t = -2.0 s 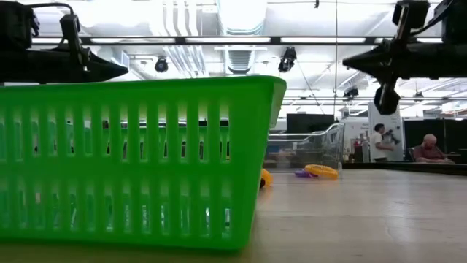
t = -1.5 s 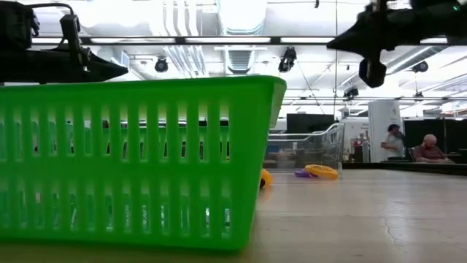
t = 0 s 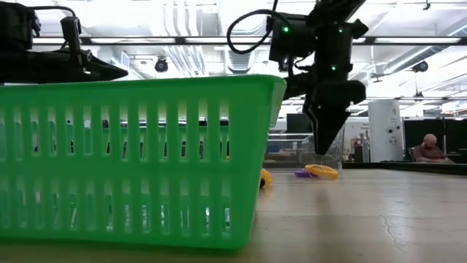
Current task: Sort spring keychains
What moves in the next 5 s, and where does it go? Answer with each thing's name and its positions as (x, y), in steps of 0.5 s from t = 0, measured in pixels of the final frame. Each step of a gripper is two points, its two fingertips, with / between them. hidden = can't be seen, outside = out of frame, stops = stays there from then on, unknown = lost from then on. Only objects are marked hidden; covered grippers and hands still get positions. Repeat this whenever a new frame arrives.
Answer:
orange spring keychain: (321, 172) (321, 172) (312, 163) (304, 155) hidden hidden hidden hidden (295, 168) stops
robot's right gripper: (323, 156)/(320, 155) (322, 174)/(320, 172) (324, 178)/(324, 177) (309, 159)/(309, 159) (263, 101)/(263, 101) (262, 92)/(262, 92) (280, 114)/(280, 114) (293, 144)/(293, 144) (287, 147)/(293, 147) (260, 117)/(264, 123) (248, 105)/(246, 111)

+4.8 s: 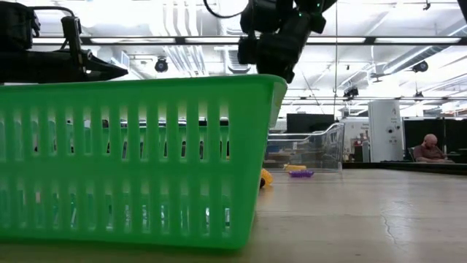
robot's right gripper: (254, 108)/(253, 114) (241, 106)/(239, 112) (243, 123)/(241, 128) (259, 153)/(256, 155) (254, 164)/(254, 165) (237, 178)/(240, 179) (227, 131)/(228, 131) (228, 76)/(228, 77) (250, 95)/(250, 96) (267, 109)/(267, 109) (282, 127)/(282, 127)

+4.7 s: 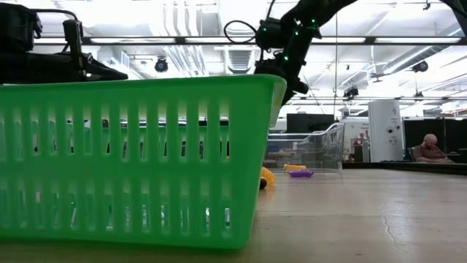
orange spring keychain: hidden hidden (293, 153) (292, 154) (289, 164) stops
robot's right gripper: (272, 114)/(273, 114) (289, 138)/(289, 138) (297, 153)/(298, 153) (293, 152)/(295, 152) (289, 151)/(296, 152) (270, 128)/(278, 130) (239, 86)/(246, 92) (225, 61)/(231, 70) (234, 87)/(237, 97) (265, 147)/(262, 154) (268, 180)/(264, 181)

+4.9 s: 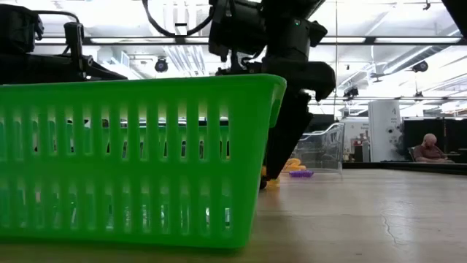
orange spring keychain: (265, 177) (273, 173) (240, 75) hidden hidden hidden (280, 142) (281, 158) (278, 163) stops
robot's left gripper: (128, 85)/(128, 85) (128, 86)/(128, 86) (128, 86)/(128, 86) (128, 86)/(128, 86) (128, 86)/(128, 86) (128, 87)/(128, 87) (128, 87)/(128, 87) (128, 87)/(128, 87) (128, 77)/(128, 75) (133, 52)/(132, 34) (167, 46)/(170, 28)
robot's right gripper: (270, 178)/(265, 180) (275, 172)/(274, 172) (243, 78)/(243, 79) (246, 70)/(246, 70) (255, 90)/(255, 90) (267, 111)/(267, 111) (279, 145)/(279, 145) (281, 150)/(284, 151) (265, 121)/(272, 124) (237, 62)/(244, 71) outside/(240, 9)

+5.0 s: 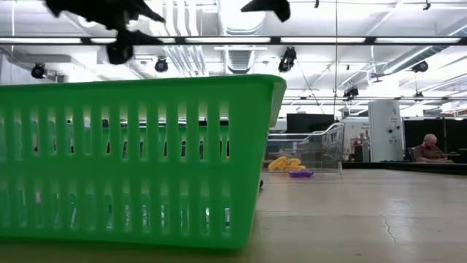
robot's left gripper: (167, 46)/(170, 28) (204, 60)/(208, 45) (221, 115)/(226, 107) (226, 148)/(229, 148) (225, 164)/(228, 166) (226, 168)/(227, 168) (245, 124)/(245, 124) (237, 139)/(238, 139) (220, 164)/(221, 164) (218, 157)/(219, 155) (215, 156)/(213, 149)
robot's right gripper: outside/(240, 9) outside outside outside outside outside outside outside outside stops

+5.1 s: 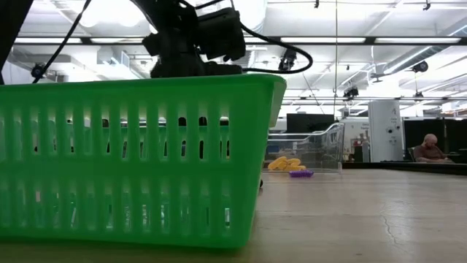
robot's left gripper: (217, 159)/(215, 153) (219, 161)/(216, 158) (220, 176)/(216, 176) (209, 170)/(209, 169) (214, 91)/(214, 91) (190, 102)/(191, 102) (170, 140)/(170, 140) (174, 145)/(177, 144) (189, 118)/(195, 113) (226, 79)/(228, 71) (234, 103)/(236, 96)

